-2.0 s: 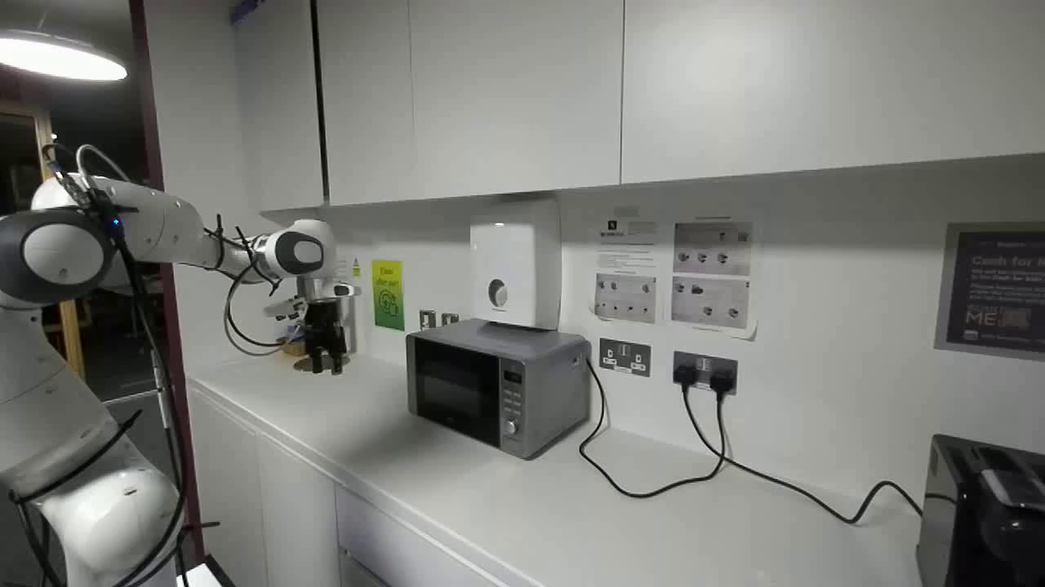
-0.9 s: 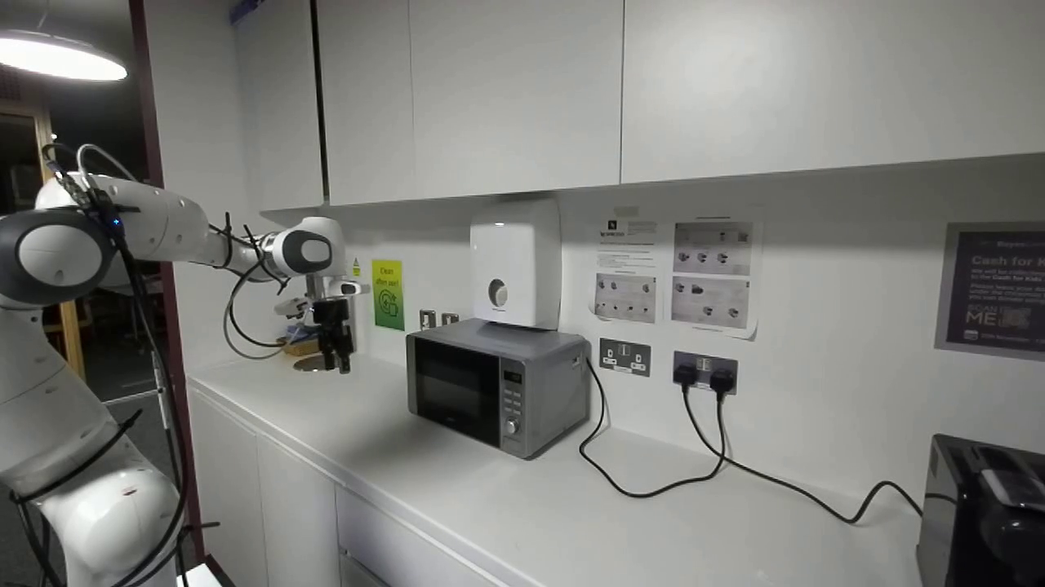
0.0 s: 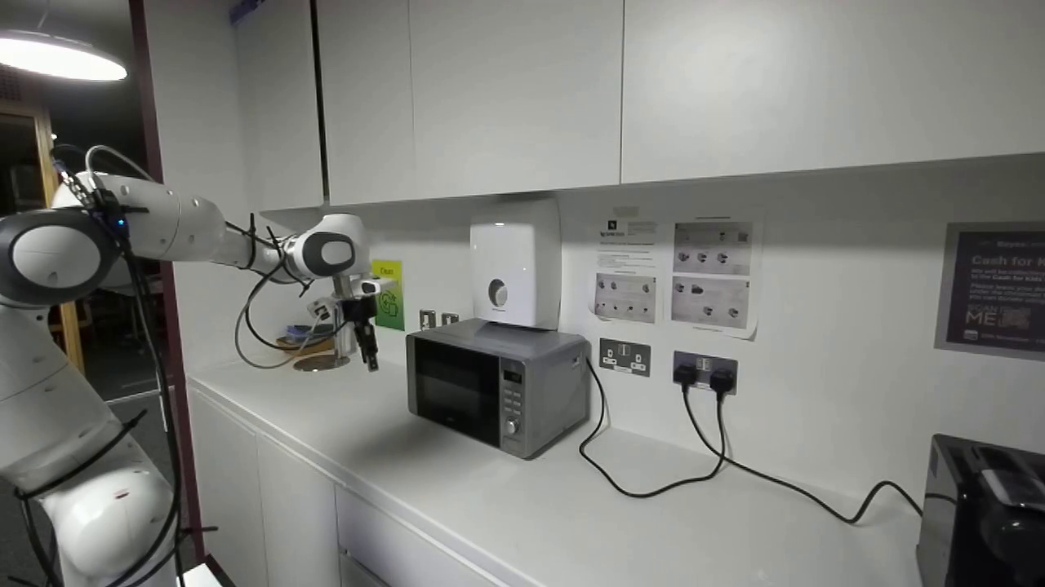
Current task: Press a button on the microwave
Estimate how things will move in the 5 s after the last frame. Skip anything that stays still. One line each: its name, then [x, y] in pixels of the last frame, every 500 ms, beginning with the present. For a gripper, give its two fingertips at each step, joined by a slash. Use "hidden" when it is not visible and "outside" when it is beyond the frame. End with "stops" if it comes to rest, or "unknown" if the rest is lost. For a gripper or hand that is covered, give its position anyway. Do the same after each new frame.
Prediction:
gripper: [376, 370]/[370, 362] [389, 373]/[388, 362] [403, 380]/[407, 366] [413, 392]/[423, 376] [421, 399]/[436, 379] [439, 402]/[456, 379] [461, 405]/[478, 379] [465, 409]/[483, 382] [472, 413]/[480, 400] stops

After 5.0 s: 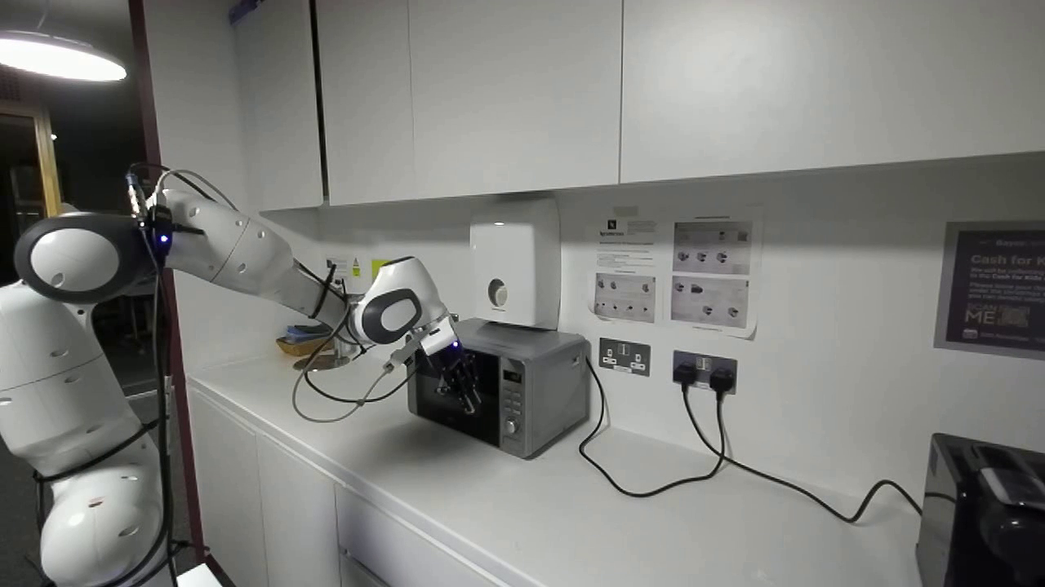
gripper: [472, 411]/[478, 403] [475, 407]/[475, 407] [477, 409]/[477, 409] [485, 409]/[486, 409] [490, 407]/[490, 406] [494, 405]/[494, 404] [496, 403]/[497, 402] [499, 400]/[500, 400] stops

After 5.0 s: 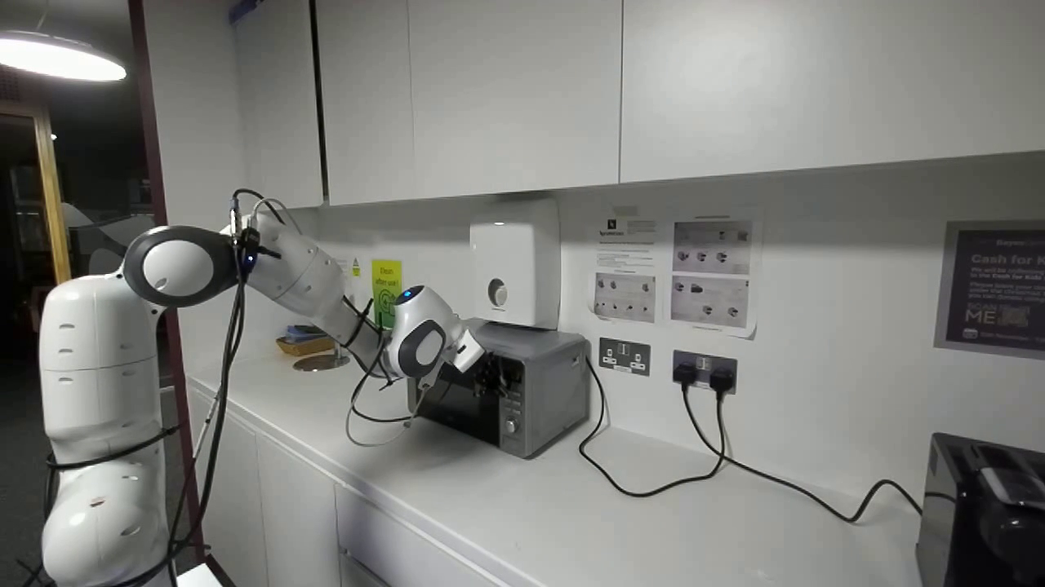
gripper: [505, 394]/[505, 394] [505, 395]/[505, 395] [506, 395]/[506, 395] [505, 396]/[505, 395] [495, 396]/[495, 396] [483, 397]/[483, 397] [471, 394]/[471, 393] [455, 393]/[455, 393] [435, 393]/[435, 393] [429, 386]/[429, 386] [427, 386]/[427, 385]

